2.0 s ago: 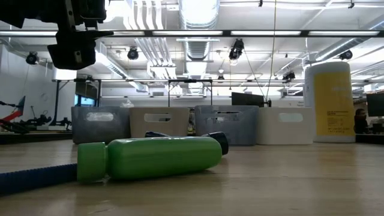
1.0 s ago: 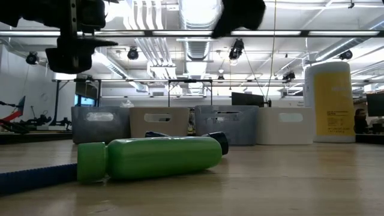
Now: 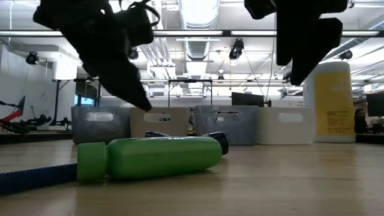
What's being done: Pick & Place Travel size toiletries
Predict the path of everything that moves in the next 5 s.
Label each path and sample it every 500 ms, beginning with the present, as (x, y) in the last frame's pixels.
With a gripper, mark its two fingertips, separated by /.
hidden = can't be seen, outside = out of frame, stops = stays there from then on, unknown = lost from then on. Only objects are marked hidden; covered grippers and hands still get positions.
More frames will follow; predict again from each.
small dark toiletry tube: (163, 141) (163, 141) (164, 141) (165, 124) (159, 66) hidden hidden hidden hidden hidden hidden
dark tube with black cap: (205, 144) (205, 144) (204, 144) (198, 143) (196, 143) (196, 143) (196, 143) (196, 143) (196, 143) (196, 143) (200, 143)
robot's left gripper: (149, 107)/(145, 95) (164, 129)/(161, 128) (164, 148)/(163, 152) (157, 135)/(157, 136) (152, 59)/(160, 53) (156, 104)/(169, 100) (177, 72)/(187, 57) (173, 101)/(170, 95) (197, 120)/(193, 118) (191, 155)/(188, 162) (193, 114)/(195, 113)
robot's right gripper: (282, 68)/(295, 85) (315, 92)/(312, 95) (307, 96)/(304, 94) (308, 88)/(311, 88) (279, 47)/(305, 54) (275, 42)/(300, 50) (281, 45)/(302, 51) (273, 48)/(290, 57) (284, 50)/(303, 62) (287, 50)/(305, 63) (288, 51)/(305, 63)

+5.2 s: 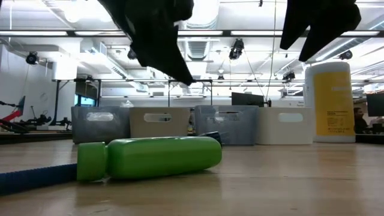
dark tube with black cap: (202, 143) (202, 143) (202, 143) (188, 108) (174, 72) (172, 86) hidden hidden hidden hidden hidden
robot's left gripper: (190, 83)/(190, 83) (200, 109)/(208, 107) (209, 140)/(215, 147) (211, 147)/(213, 150) (181, 59)/(188, 54) (172, 85)/(180, 81) (166, 99)/(181, 95) (157, 43)/(157, 23) (96, 43)/(79, 16) (70, 43)/(51, 18) (76, 27)/(60, 8)
robot's right gripper: (285, 51)/(302, 62) (284, 50)/(301, 61) (283, 50)/(302, 62) (286, 52)/(304, 62) (287, 52)/(305, 61) (285, 51)/(305, 60) (285, 50)/(306, 60) (288, 34)/(288, 54) (259, 34)/(237, 62) (236, 92)/(189, 106) (190, 166)/(170, 153)

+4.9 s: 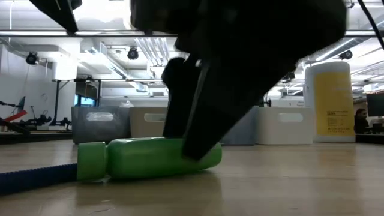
green travel bottle: (150, 159) (150, 159) (204, 83) (259, 62) (274, 95) hidden hidden hidden hidden hidden hidden
blue disposable razor: (71, 169) (71, 169) (71, 169) (71, 169) (71, 169) (71, 169) (71, 169) (72, 168) (83, 167) (98, 166) hidden
robot's left gripper: (74, 30)/(57, 10) (78, 18)/outside (89, 16)/(77, 0) (111, 23)/(107, 14) (111, 29)/(109, 19) (100, 57)/(97, 42) (78, 98)/(91, 71) (46, 153)/(65, 142) (17, 205)/outside (101, 162)/(102, 163) (188, 5)/(189, 3)
robot's right gripper: (191, 151)/(170, 144) (200, 178)/(185, 167) (235, 92)/(231, 98) (289, 28)/(304, 31) (268, 91)/(282, 93) (257, 81)/(281, 87) (294, 64)/(313, 69) (295, 65)/(309, 67) (299, 68)/(311, 69) (302, 57)/(312, 66) outside/(277, 12)

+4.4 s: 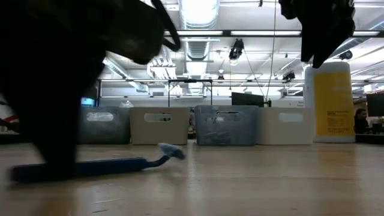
blue disposable razor: (98, 166) hidden hidden hidden hidden hidden (215, 12) (229, 67) hidden hidden hidden
robot's left gripper: (69, 183)/(69, 184) (180, 45)/(181, 44) outside outside outside outside outside (161, 38)/(173, 13) (147, 50)/(159, 26) (135, 34)/(141, 10) (135, 7)/outside
robot's right gripper: (305, 63)/(316, 68) outside/(287, 29) outside outside outside outside outside (225, 66)/(226, 66) (224, 109)/(231, 112) (221, 20)/(227, 34) outside

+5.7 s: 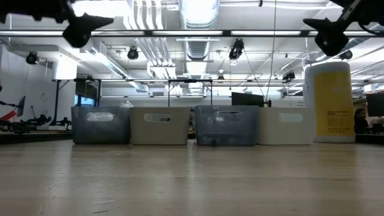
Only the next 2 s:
robot's left gripper: (112, 16)/outside (95, 44)/(89, 27) (94, 62)/(95, 49) (94, 67)/(95, 55) (99, 66)/(99, 52)
robot's right gripper: outside/(304, 22) outside/(307, 13) (337, 1)/(306, 33) outside/(310, 27) outside/(317, 4)

